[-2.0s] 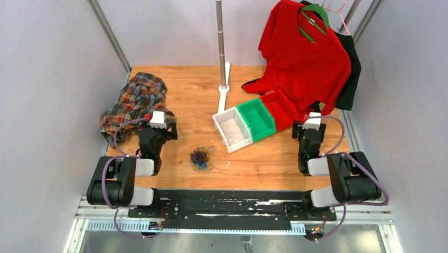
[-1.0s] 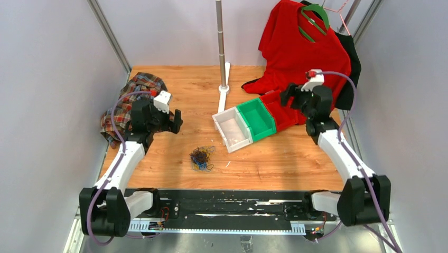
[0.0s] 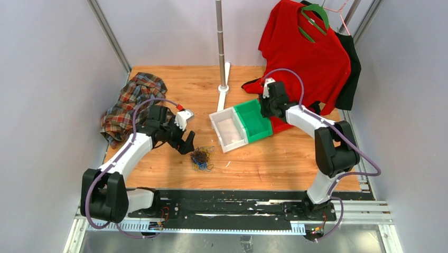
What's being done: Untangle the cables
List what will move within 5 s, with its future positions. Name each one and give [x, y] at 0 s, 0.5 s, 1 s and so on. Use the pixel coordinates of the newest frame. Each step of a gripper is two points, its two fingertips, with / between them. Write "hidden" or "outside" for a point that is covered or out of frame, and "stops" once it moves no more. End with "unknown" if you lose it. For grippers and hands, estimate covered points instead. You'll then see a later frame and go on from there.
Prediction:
white plastic bin: [228, 130] [230, 129] [236, 126] stops
green plastic bin: [253, 121] [257, 127] [264, 128] stops
red plastic bin: [277, 113] [284, 125] [292, 130] stops
robot's left gripper: [182, 138]/[194, 149] [184, 139]/[196, 152] [186, 140]/[197, 153] [190, 143]/[198, 157] [195, 152]/[197, 156] [195, 146]/[195, 146] [186, 145]/[195, 159] [189, 152]/[194, 161] [194, 149]/[194, 149] stops
robot's right gripper: [262, 112]/[266, 111] [270, 124]/[274, 123] [278, 124]/[283, 124] [265, 118]/[280, 119] [226, 141]/[239, 133] [210, 137]/[223, 127] [211, 146]/[224, 133] [220, 138]/[236, 127] [211, 139]/[225, 128] [203, 142]/[216, 130] [196, 150]/[206, 137]

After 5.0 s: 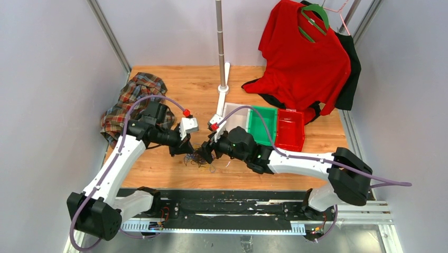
thin dark brown cable: [199, 154] [197, 151] [198, 158] [194, 157] [193, 157] [193, 155] [193, 151] [192, 149] [194, 148] [194, 136] [192, 134]
robot's left gripper: [194, 152]/[194, 152] [192, 153]/[192, 153] [192, 154]/[192, 156] [192, 150]/[193, 158] [190, 149]/[192, 155] [189, 154]/[189, 154] [193, 145]/[193, 145] [195, 138]/[195, 138] [194, 135]/[194, 135] [188, 125]/[188, 125] [181, 116]/[181, 116]
robot's right gripper: [196, 151]/[207, 137] [200, 144]/[204, 139] [204, 140]/[205, 140] [208, 141]/[209, 139] [217, 148]/[223, 143] [217, 147]/[223, 143] [207, 146]/[217, 137] [195, 144]/[206, 134] [190, 138]/[202, 130] [197, 138]/[208, 132] [203, 140]/[212, 136]

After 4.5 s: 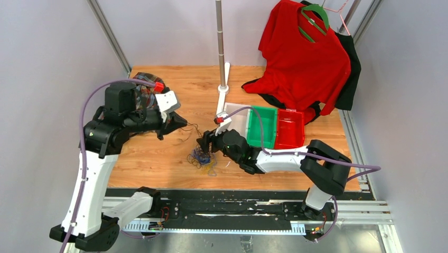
thin dark brown cable: [194, 135] [191, 133] [189, 132] [187, 133] [187, 137] [186, 140] [195, 140] [197, 141] [196, 141] [194, 142] [192, 143]
robot's left gripper: [187, 123]/[187, 123] [181, 116]/[181, 116] [179, 122]/[179, 122] [182, 124]/[182, 124] [182, 125]/[182, 125] [180, 119]/[184, 132] [182, 120]/[189, 139] [187, 123]/[194, 146] [187, 122]/[197, 142] [185, 124]/[196, 140] [185, 131]/[195, 150]
robot's right gripper: [198, 139]/[209, 133] [204, 140]/[212, 135] [205, 135]/[216, 128] [187, 138]/[196, 125] [190, 135]/[190, 135] [196, 131]/[197, 131] [197, 131]/[197, 130] [195, 128]/[196, 128] [191, 125]/[192, 124] [193, 123]/[194, 122] [195, 123]/[195, 122]

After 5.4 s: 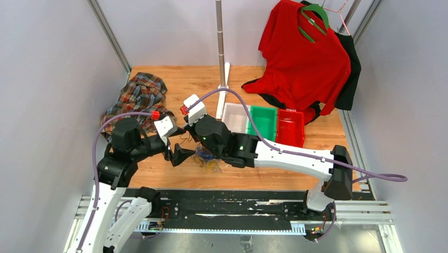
thin dark brown cable: [191, 141] [195, 143] [191, 154] [192, 156] [194, 154] [195, 154] [195, 153] [190, 152] [182, 112] [183, 102] [189, 98]
robot's left gripper: [187, 132]/[196, 150] [183, 128]/[186, 131] [175, 114]/[175, 114] [177, 112]/[178, 113] [182, 140]/[187, 152] [175, 144]/[181, 154] [181, 147]/[185, 153] [181, 145]/[181, 145] [175, 101]/[175, 101] [174, 92]/[174, 92] [172, 88]/[172, 88]
robot's right gripper: [190, 119]/[190, 119] [188, 124]/[189, 123] [192, 129]/[193, 128] [191, 126]/[193, 124] [216, 128]/[221, 125] [214, 128]/[220, 125] [213, 129]/[218, 126] [213, 129]/[216, 127] [198, 130]/[210, 120] [186, 119]/[200, 108] [205, 123]/[218, 115]

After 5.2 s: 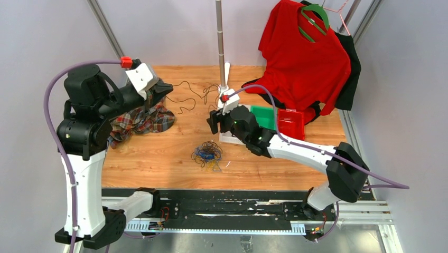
thin dark brown cable: [190, 96] [198, 103] [213, 102] [227, 107] [232, 114] [232, 118] [235, 123] [234, 125] stops
robot's left gripper: [173, 87]/[173, 87] [185, 86]/[185, 86] [204, 86]/[204, 86] [216, 84]/[216, 84] [220, 90]/[220, 90] [220, 97]/[220, 97] [230, 109]/[230, 109] [231, 111]/[233, 114] [217, 89]/[230, 104] [186, 123]/[199, 137] [191, 136]/[198, 144]
robot's right gripper: [208, 119]/[221, 113] [212, 114]/[222, 109] [232, 100]/[234, 99] [246, 96]/[248, 96] [248, 99]/[251, 99] [249, 103]/[262, 103] [255, 102]/[269, 103] [255, 102]/[269, 103] [253, 102]/[267, 101] [231, 114]/[246, 110] [228, 136]/[242, 131]

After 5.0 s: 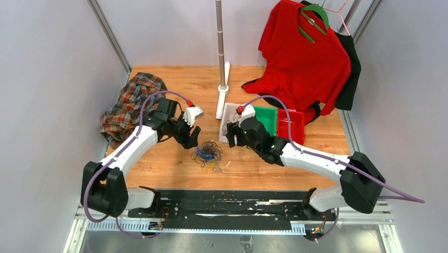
multicolored cable tangle: [207, 156] [207, 156] [201, 154] [195, 153] [191, 151] [195, 148] [199, 145] [202, 149] [202, 152] stops
robot's left gripper: [190, 135]/[198, 144] [201, 140]/[206, 147] [203, 143]/[203, 143] [195, 139]/[195, 139] [193, 137]/[193, 137] [193, 133]/[193, 133] [185, 127]/[185, 127] [179, 120]/[189, 139] [192, 124]/[197, 139] [197, 132]/[197, 133] [194, 129]/[194, 129]
robot's right gripper: [227, 135]/[242, 130] [227, 138]/[240, 134] [227, 139]/[237, 135] [202, 140]/[215, 131] [195, 139]/[207, 130] [198, 136]/[200, 135] [216, 130]/[216, 130] [208, 129]/[208, 128] [196, 135]/[197, 135] [195, 137]/[195, 137] [192, 136]/[198, 131]

